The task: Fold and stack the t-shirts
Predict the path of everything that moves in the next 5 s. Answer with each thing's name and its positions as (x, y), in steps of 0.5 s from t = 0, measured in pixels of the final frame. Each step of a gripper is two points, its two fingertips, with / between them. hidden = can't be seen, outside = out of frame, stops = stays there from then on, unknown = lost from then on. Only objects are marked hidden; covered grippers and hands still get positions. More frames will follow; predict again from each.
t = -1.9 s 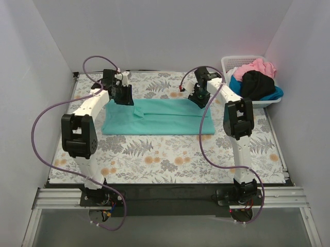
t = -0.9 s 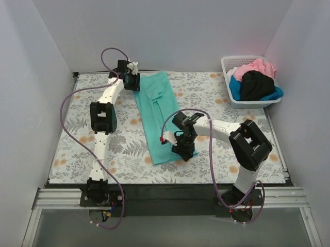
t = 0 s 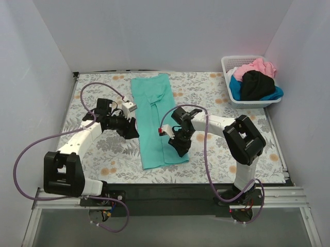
teal t-shirt: (158, 121) (157, 122) (156, 122) (155, 122) (157, 117) (157, 112) (156, 108) stops
robot's left gripper: (138, 136)/(143, 135) (133, 160)/(138, 164) (136, 172)/(139, 179) (141, 174)/(141, 174) (143, 158)/(143, 158) (142, 121)/(142, 121) (143, 113)/(143, 113) (137, 109)/(142, 110) (135, 126)/(140, 129) (138, 140)/(143, 144) (140, 140)/(140, 140)
robot's right gripper: (180, 156)/(180, 154) (177, 164)/(177, 152) (177, 171)/(175, 160) (175, 163)/(175, 163) (176, 147)/(176, 147) (174, 116)/(174, 116) (173, 109)/(173, 109) (174, 110)/(174, 100) (175, 119)/(175, 114) (176, 139)/(175, 133) (175, 133)/(175, 133)

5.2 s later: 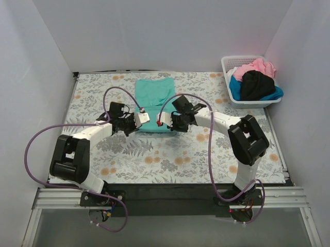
teal t-shirt: (155, 106) (156, 116) (156, 135) (156, 134) (157, 141) (158, 152) stops
robot's left gripper: (141, 134)/(141, 134) (139, 142)/(139, 142) (138, 137)/(138, 137) (139, 123)/(139, 123) (140, 141)/(141, 141) (148, 138)/(151, 141) (156, 144)/(159, 147) (159, 148)/(159, 148) (162, 140)/(162, 140) stops
robot's right gripper: (177, 129)/(177, 129) (180, 135)/(180, 135) (174, 126)/(174, 126) (173, 120)/(173, 120) (178, 140)/(178, 140) (170, 116)/(170, 114) (161, 134)/(161, 134) (160, 139)/(161, 139) (160, 141)/(160, 141) (161, 140)/(161, 140) (163, 139)/(163, 138)

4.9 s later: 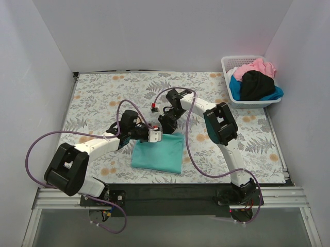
teal t-shirt: (158, 152) (158, 149) (157, 149) (160, 143) (160, 143) (160, 143) (160, 139) (160, 136) stops
robot's left gripper: (160, 140)/(160, 140) (162, 135)/(162, 135) (160, 132)/(160, 134) (151, 121)/(156, 127) (146, 119)/(152, 120) (144, 125)/(150, 124) (145, 122)/(145, 122) (145, 118)/(145, 118) (141, 119)/(147, 109) (154, 147)/(159, 133) (143, 141)/(145, 127)
robot's right gripper: (164, 138)/(164, 137) (162, 141)/(163, 140) (163, 141)/(163, 139) (166, 132)/(168, 124) (177, 120)/(180, 112) (180, 128)/(182, 124) (182, 124)/(182, 124) (182, 118)/(182, 118) (176, 112)/(183, 103) (161, 150)/(167, 150) (175, 144)/(179, 148)

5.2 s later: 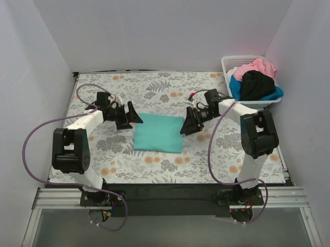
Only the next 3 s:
teal t-shirt: (159, 133) (158, 134) (125, 107) (104, 90) (98, 86) stops
robot's left gripper: (138, 130)/(144, 116) (156, 141)/(171, 136) (124, 115)/(136, 108) (96, 92)/(108, 88) (94, 90)/(107, 86) (108, 71)/(124, 65) (120, 124)/(133, 114)
robot's right gripper: (180, 133)/(185, 134) (190, 124)/(198, 121) (197, 122)/(206, 119) (198, 124)/(208, 122) (198, 120)/(207, 118) (203, 106)/(215, 101) (208, 134)/(220, 128)

